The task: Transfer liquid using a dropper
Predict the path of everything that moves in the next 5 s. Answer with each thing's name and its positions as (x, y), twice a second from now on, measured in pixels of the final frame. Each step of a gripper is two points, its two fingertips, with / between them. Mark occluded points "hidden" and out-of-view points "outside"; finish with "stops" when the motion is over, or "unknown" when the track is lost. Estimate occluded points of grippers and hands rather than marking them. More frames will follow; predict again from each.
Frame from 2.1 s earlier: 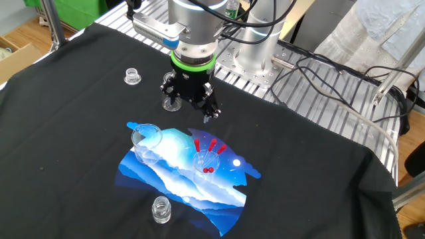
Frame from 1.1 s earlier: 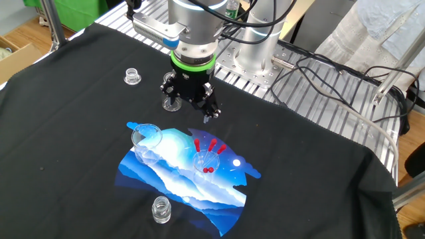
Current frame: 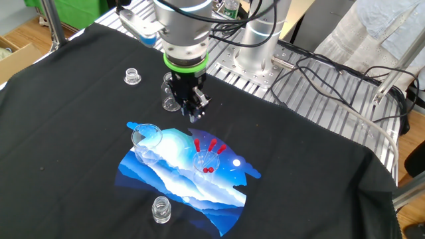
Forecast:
gripper: (195, 120)/(186, 112) (190, 118)/(190, 118) (191, 121)/(191, 121) (191, 124)/(191, 124) (192, 127)/(192, 127) (197, 131)/(197, 131) (197, 137)/(195, 133) (197, 141)/(195, 137) (198, 147)/(195, 139) (198, 148)/(196, 143) (198, 148)/(196, 143)

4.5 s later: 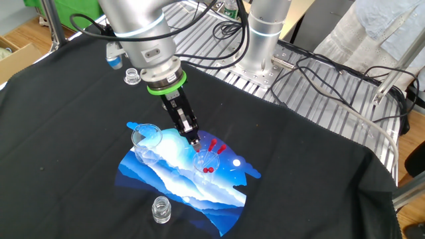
glass dropper with red bulb: (199, 156) (200, 156) (201, 155) (201, 154) (201, 149) (200, 144) (194, 142) (184, 144) (178, 151) (174, 158) (175, 160)
gripper: (198, 148)/(196, 143) (198, 148)/(196, 143) (198, 145)/(198, 145) (203, 141)/(203, 141) (204, 136)/(203, 136) (202, 131)/(201, 131) (196, 129)/(196, 129) (185, 130)/(185, 129) (179, 139)/(178, 139) (175, 149)/(175, 148) (177, 149)/(176, 148)

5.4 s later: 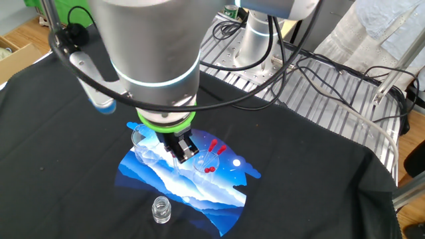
glass dropper with red bulb: (175, 161) (175, 161) (174, 162) (174, 163) (171, 167) (165, 176) (161, 183) (158, 187) (159, 188) (160, 191) (161, 195)
gripper: (176, 150)/(176, 149) (176, 149)/(176, 148) (176, 149)/(176, 149) (176, 150)/(176, 149) (172, 156)/(172, 155) (166, 170)/(166, 169) (162, 176)/(162, 176) (161, 178)/(160, 178) (161, 178)/(161, 177) (162, 181)/(162, 180) (163, 185)/(163, 185)

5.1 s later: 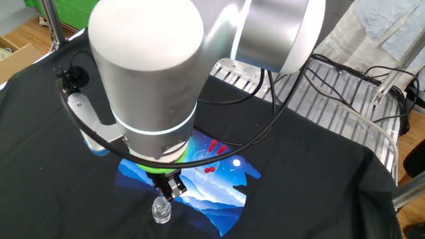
glass dropper with red bulb: (161, 195) (161, 199) (160, 201) (160, 203) (160, 203) (160, 205) (157, 207) stops
gripper: (164, 186)/(163, 186) (163, 191)/(162, 190) (162, 194)/(161, 193) (161, 196)/(161, 196) (161, 197)/(161, 197) (161, 199)/(160, 198) (158, 201)/(158, 200) (157, 201)/(157, 201) (156, 204)/(156, 203) (159, 205)/(154, 197) (161, 202)/(153, 187)

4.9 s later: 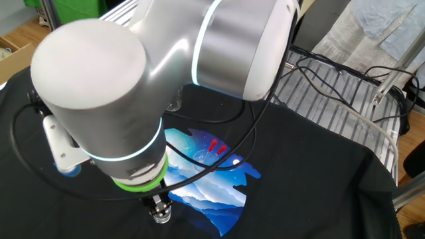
gripper: (160, 204)/(153, 189) (165, 194)/(157, 179) (171, 189)/(163, 174) (170, 186)/(166, 178) (171, 192)/(167, 185) (169, 197)/(165, 190) (166, 199)/(162, 192) (161, 203)/(158, 196) (158, 208)/(155, 201) stops

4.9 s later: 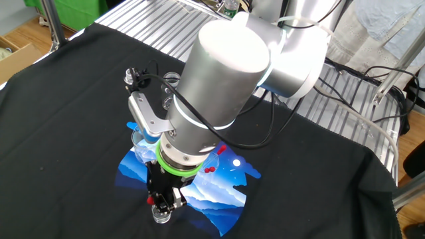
glass dropper with red bulb: (156, 206) (157, 206) (156, 203) (155, 198) (153, 190) (150, 183) (147, 174) (144, 167) (142, 157) (139, 152) (138, 153)
gripper: (156, 209)/(152, 201) (155, 206)/(153, 203) (154, 204)/(153, 202) (152, 197)/(151, 194) (150, 187)/(148, 185) (149, 184)/(147, 182) (144, 178)/(143, 176) (142, 162)/(140, 159) (140, 147)/(137, 145) stops

